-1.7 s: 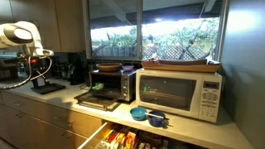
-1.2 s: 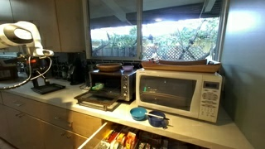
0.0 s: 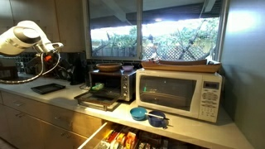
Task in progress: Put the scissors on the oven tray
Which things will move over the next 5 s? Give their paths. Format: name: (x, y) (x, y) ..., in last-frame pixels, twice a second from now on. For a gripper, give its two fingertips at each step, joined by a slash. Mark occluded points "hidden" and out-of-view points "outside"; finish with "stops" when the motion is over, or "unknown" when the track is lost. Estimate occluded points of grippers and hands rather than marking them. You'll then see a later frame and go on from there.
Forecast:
gripper: (72, 75)/(64, 78) (88, 63)/(83, 66) (90, 61)/(85, 63) (101, 55)/(96, 55) (105, 56)/(100, 55) (105, 59)/(99, 59) (109, 61)/(101, 62) (111, 63)/(104, 63) (111, 66)/(103, 67) (108, 66)/(102, 66) (105, 65)/(97, 64)

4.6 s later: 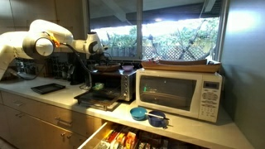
red-handled scissors: hidden hidden hidden hidden (107, 63) (105, 54) (101, 47) (98, 54) (98, 64) (103, 71) (105, 78)
gripper: (108, 66)/(101, 66) (105, 66)/(97, 65) (108, 68)/(100, 67) (106, 69)/(102, 68) (105, 65)/(103, 65) (105, 55)/(103, 55) (99, 47)/(97, 47) (92, 55)/(91, 55) (90, 65)/(90, 65) (96, 74)/(97, 73) (99, 79)/(99, 78)

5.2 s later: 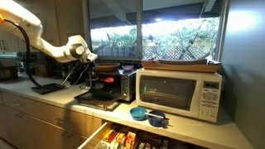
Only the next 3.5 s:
red-handled scissors: (106, 80) (109, 83) (112, 83) (109, 80) (112, 79) (111, 81) (111, 84) (112, 87)
gripper: (99, 81)/(99, 80) (102, 83)/(102, 82) (107, 85)/(106, 84) (103, 83)/(103, 82) (107, 81)/(107, 80) (106, 83)/(105, 82) (108, 83)/(107, 83) (108, 82)/(105, 81)

